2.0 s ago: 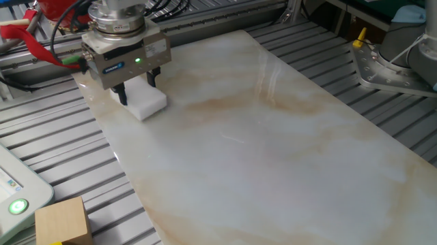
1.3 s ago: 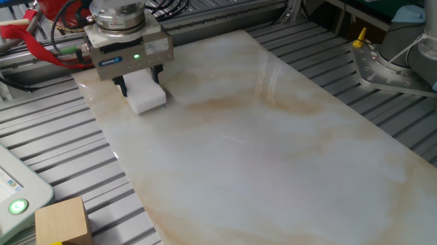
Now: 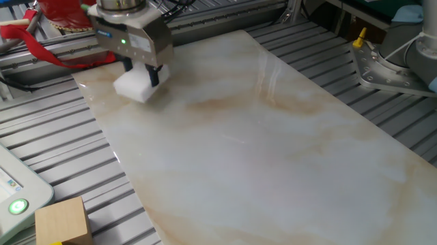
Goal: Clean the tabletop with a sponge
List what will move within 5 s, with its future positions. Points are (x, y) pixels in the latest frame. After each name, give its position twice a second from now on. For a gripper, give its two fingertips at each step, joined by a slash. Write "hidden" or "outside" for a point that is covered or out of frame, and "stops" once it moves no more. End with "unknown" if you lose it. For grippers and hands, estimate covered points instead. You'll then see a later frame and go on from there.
white sponge: (141, 81) (150, 80) (158, 82) (168, 96) (172, 102) (172, 104) (170, 105) (171, 105) (176, 112) (182, 122) (185, 127)
gripper: (144, 78)/(141, 77) (155, 72)/(153, 71) (158, 75)/(156, 73) (171, 91)/(168, 90) (175, 98)/(173, 96) (170, 98)/(168, 96) (169, 101)/(167, 99) (171, 99)/(169, 98) (175, 101)/(173, 100) (184, 116)/(181, 115) (187, 121)/(184, 119)

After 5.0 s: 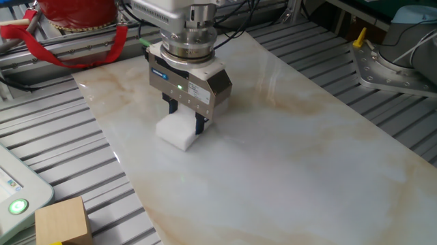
white sponge: (185, 127) (184, 126) (185, 130) (186, 133) (203, 134) (214, 132) (222, 135) (221, 139) (217, 143) (215, 154) (220, 153)
gripper: (187, 121)/(184, 119) (186, 120)/(183, 118) (183, 122)/(180, 120) (190, 127)/(187, 125) (208, 128)/(205, 127) (218, 126)/(215, 124) (226, 128)/(224, 126) (225, 133)/(222, 131) (219, 136)/(217, 134) (218, 147)/(215, 145) (223, 148)/(220, 146)

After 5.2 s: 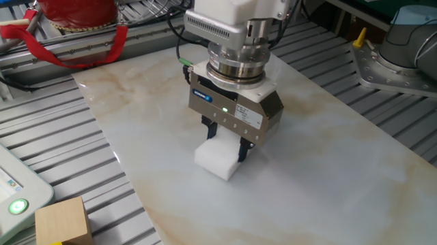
white sponge: (223, 153) (229, 150) (233, 145) (239, 139) (250, 136) (255, 137) (255, 137) (258, 139) (262, 141) (264, 140) (266, 140)
gripper: (226, 148)/(223, 146) (233, 144)/(230, 142) (237, 139)/(234, 137) (241, 134)/(238, 132) (252, 131)/(249, 129) (259, 132)/(256, 130) (259, 131)/(255, 129) (262, 133)/(259, 132) (264, 136)/(261, 134) (272, 138)/(269, 136) (269, 135)/(266, 134)

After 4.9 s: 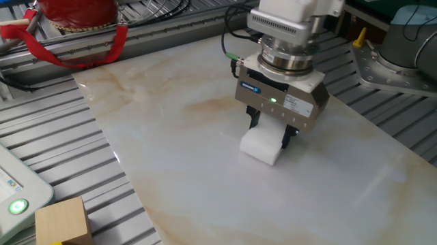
white sponge: (266, 140) (264, 135) (266, 136) (261, 132) (253, 125) (243, 119) (235, 116) (228, 115) (223, 121) (225, 127) (233, 132)
gripper: (269, 136)/(266, 134) (268, 132)/(265, 130) (269, 133)/(266, 131) (264, 128)/(261, 127) (255, 123)/(252, 122) (246, 116)/(243, 115) (239, 113)/(236, 112) (232, 112)/(229, 111) (226, 119)/(223, 118) (229, 125)/(226, 124) (237, 130)/(234, 129)

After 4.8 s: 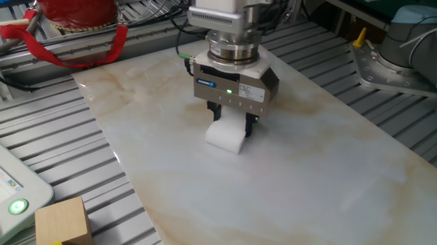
white sponge: (229, 130) (238, 135) (246, 135) (254, 136) (254, 132) (246, 123) (234, 116) (223, 110) (217, 109) (213, 115) (215, 123)
gripper: (233, 127)/(230, 126) (244, 133)/(241, 132) (256, 138)/(253, 136) (262, 136)/(259, 134) (257, 130)/(254, 129) (250, 119)/(247, 118) (237, 115)/(234, 114) (227, 108)/(224, 107) (220, 106)/(217, 105) (217, 112)/(213, 111) (219, 121)/(216, 120)

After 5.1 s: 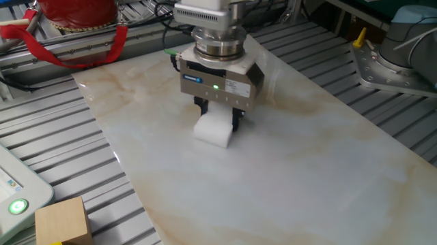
white sponge: (216, 125) (231, 132) (244, 139) (257, 144) (261, 141) (263, 137) (266, 133) (260, 126) (251, 118) (238, 111) (228, 108)
gripper: (221, 122)/(218, 121) (234, 127)/(231, 126) (250, 137)/(247, 136) (262, 143)/(259, 141) (271, 142)/(268, 140) (273, 140)/(269, 139) (270, 131)/(267, 130) (264, 125)/(261, 124) (255, 115)/(252, 114) (242, 108)/(239, 107) (232, 106)/(229, 105)

